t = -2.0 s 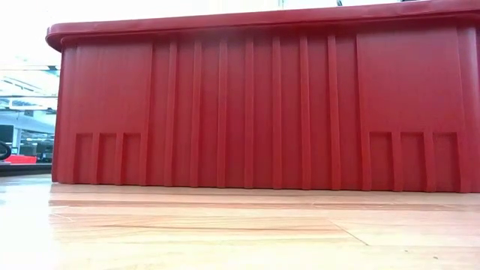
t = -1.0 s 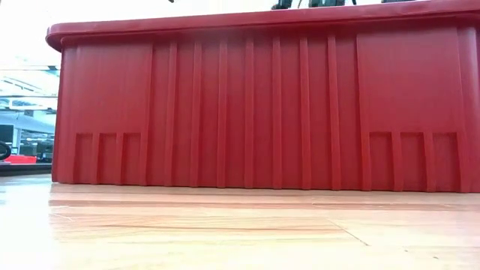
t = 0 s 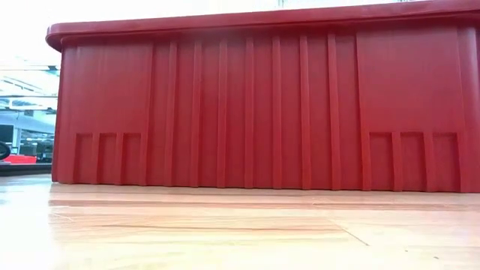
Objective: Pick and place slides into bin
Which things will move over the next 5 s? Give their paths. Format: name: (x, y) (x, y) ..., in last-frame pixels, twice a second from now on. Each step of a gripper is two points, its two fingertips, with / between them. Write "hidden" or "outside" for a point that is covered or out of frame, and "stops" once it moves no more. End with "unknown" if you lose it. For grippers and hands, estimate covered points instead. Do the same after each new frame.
left gripper: outside outside outside outside outside outside outside (122, 8)/(116, 10) (121, 21)/(115, 23) (120, 29)/(114, 31) (120, 18)/(115, 21)

